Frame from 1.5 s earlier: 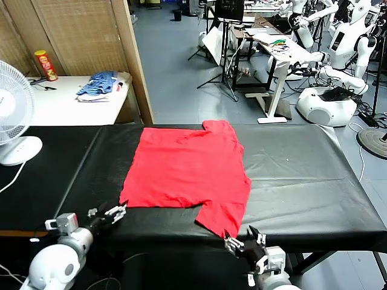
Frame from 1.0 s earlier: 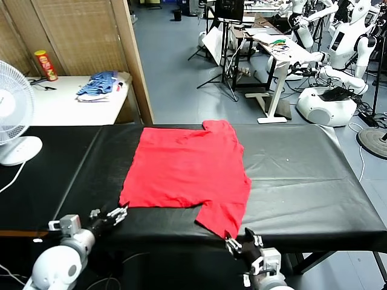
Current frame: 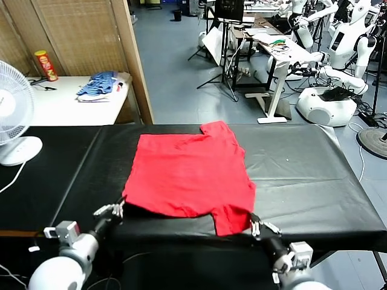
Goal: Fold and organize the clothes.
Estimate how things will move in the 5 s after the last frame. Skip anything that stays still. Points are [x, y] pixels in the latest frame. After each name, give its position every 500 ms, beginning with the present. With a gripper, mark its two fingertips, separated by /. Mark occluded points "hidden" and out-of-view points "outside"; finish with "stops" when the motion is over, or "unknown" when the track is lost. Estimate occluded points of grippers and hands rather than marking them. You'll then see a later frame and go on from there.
red T-shirt with bear print: [192, 176] [189, 169] [186, 162] [185, 161] [186, 160] [187, 163] [189, 172] [191, 180] [192, 183] stops
robot's left gripper: [125, 193]/[127, 193] [118, 176]/[120, 176] [120, 171]/[121, 171] [116, 175]/[131, 174] [114, 188]/[132, 186] [120, 188]/[122, 188] [120, 199]/[122, 199] [121, 210]/[125, 211] [110, 195]/[134, 197] [120, 149]/[140, 147] [128, 148]/[146, 147]
robot's right gripper: [248, 189]/[246, 189] [246, 164]/[244, 164] [236, 157]/[234, 157] [251, 175]/[231, 179] [243, 187]/[236, 188] [245, 189]/[243, 189] [256, 204]/[254, 204] [265, 218]/[252, 221] [272, 167]/[250, 170] [257, 138]/[238, 140] [247, 137]/[230, 138]

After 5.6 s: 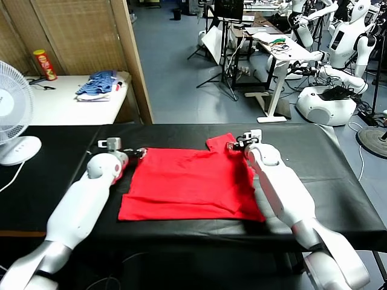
red T-shirt with bear print: [192, 183] [192, 182] [191, 187] [190, 192] [191, 194] [191, 195] [191, 195] [191, 195] [186, 192] stops
robot's left gripper: [140, 150]/[148, 149] [142, 150]/[144, 150] [136, 148]/[138, 148] [131, 169]/[133, 169] [130, 187]/[131, 188] [131, 190]/[136, 192] [130, 174]/[149, 175] [138, 174]/[143, 174] [133, 170]/[135, 170] [123, 170]/[141, 172] [116, 189]/[136, 188]
robot's right gripper: [239, 142]/[230, 143] [238, 135]/[237, 135] [248, 141]/[246, 142] [248, 165]/[247, 165] [250, 179]/[249, 180] [259, 174]/[243, 177] [261, 169]/[242, 171] [246, 169]/[243, 170] [242, 170]/[238, 170] [261, 172]/[240, 172] [262, 173]/[241, 174]

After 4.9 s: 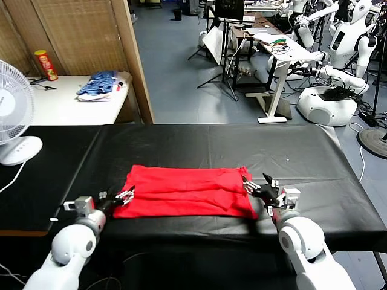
red T-shirt with bear print: [186, 192] [186, 192] [167, 190] [149, 188] [159, 189] [168, 189] [168, 189] [168, 189] [168, 189] [167, 189] [161, 188]
robot's left gripper: [117, 185]/[137, 185] [126, 191]/[132, 191] [105, 181]/[107, 181] [106, 176]/[108, 176] [165, 178]/[167, 178] [180, 178]/[182, 178] [181, 176]/[191, 174] [149, 171]/[168, 169] [135, 180]/[154, 177] [129, 186]/[144, 178] [139, 185]/[142, 184]
robot's right gripper: [263, 173]/[241, 174] [260, 172]/[239, 173] [262, 169]/[240, 171] [261, 172]/[239, 173] [259, 175]/[237, 176] [257, 175]/[235, 177] [248, 174]/[227, 176] [215, 170]/[195, 176] [214, 173]/[194, 182] [224, 165]/[202, 172] [226, 163]/[204, 169]

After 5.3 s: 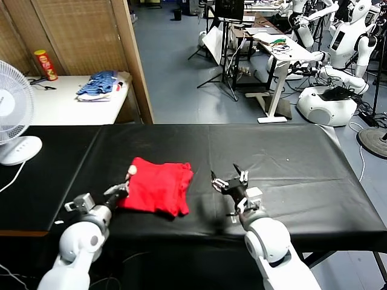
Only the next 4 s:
red T-shirt with bear print: [155, 187] [149, 186] [143, 186] [140, 186] [148, 186] [156, 187] [160, 187] stops
robot's left gripper: [133, 180]/[135, 180] [86, 169]/[88, 169] [80, 160]/[82, 161] [162, 177]/[164, 177] [162, 168]/[184, 175] [152, 172]/[175, 178] [142, 174]/[165, 179] [131, 183]/[154, 188] [111, 216]/[136, 218]
robot's right gripper: [233, 164]/[210, 169] [239, 168]/[216, 173] [239, 170]/[216, 176] [238, 175]/[215, 180] [211, 186]/[190, 192] [190, 183]/[180, 185] [207, 164]/[196, 171] [250, 182]/[225, 190] [279, 216]/[251, 220]

